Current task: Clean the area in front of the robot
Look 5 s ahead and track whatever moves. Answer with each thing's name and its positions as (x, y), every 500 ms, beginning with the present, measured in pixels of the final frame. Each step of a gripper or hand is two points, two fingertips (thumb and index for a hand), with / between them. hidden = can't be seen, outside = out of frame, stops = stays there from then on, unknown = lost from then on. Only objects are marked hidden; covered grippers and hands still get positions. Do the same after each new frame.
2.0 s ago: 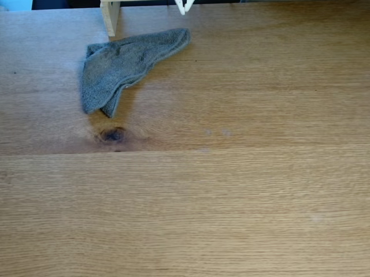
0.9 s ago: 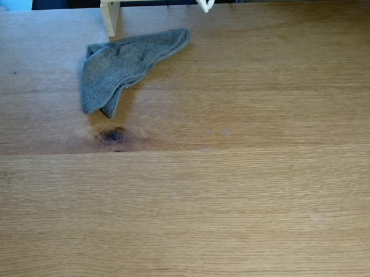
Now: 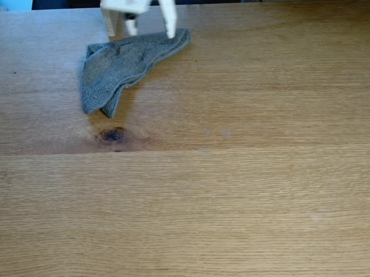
gray cloth: (123, 65) (123, 65) (123, 65) (123, 65) (123, 65) (123, 65) (123, 65) (119, 68) (113, 73) (102, 56) (200, 30)
white robot gripper: (133, 35)/(171, 38) (97, 41)/(131, 49) (94, 54)/(125, 59) (94, 48)/(99, 49) (102, 28)/(107, 27) (115, 26)/(124, 25) (100, 46)/(136, 50) (97, 58)/(132, 63) (103, 65)/(116, 68) (97, 43)/(111, 47) (184, 10)/(202, 10)
human hand: outside outside (339, 6)/(330, 12) outside outside outside (331, 21)/(314, 25) (340, 20)/(325, 25) (355, 19)/(342, 25) outside outside

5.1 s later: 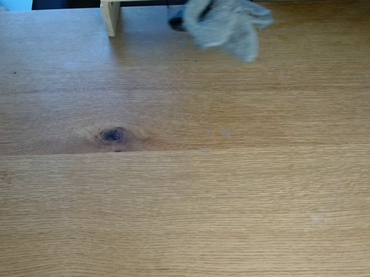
gray cloth: (223, 24) (244, 70) (245, 107) (204, 143) (207, 136) (219, 123) (208, 124) (197, 124) (224, 119) (214, 135) (130, 139)
white robot gripper: (204, 3)/(223, 2) (227, 48)/(248, 47) (227, 90)/(247, 90) (188, 129)/(207, 131) (193, 121)/(210, 123) (204, 106)/(222, 108) (192, 106)/(210, 108) (180, 106)/(198, 107) (205, 103)/(225, 104) (194, 119)/(214, 121) (118, 127)/(135, 131)

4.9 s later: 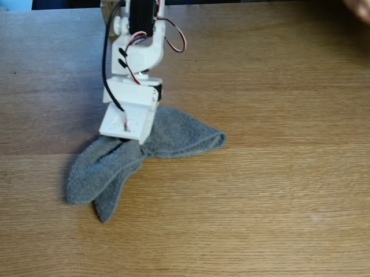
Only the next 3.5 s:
gray cloth: (137, 153) (104, 86) (85, 55) (100, 64) stops
white robot gripper: (124, 141)/(142, 145) (93, 74)/(109, 78) (68, 44)/(87, 48) (83, 44)/(115, 49) (123, 40)/(141, 42) (143, 30)/(156, 30) (163, 21)/(171, 19) (179, 13)/(183, 10)

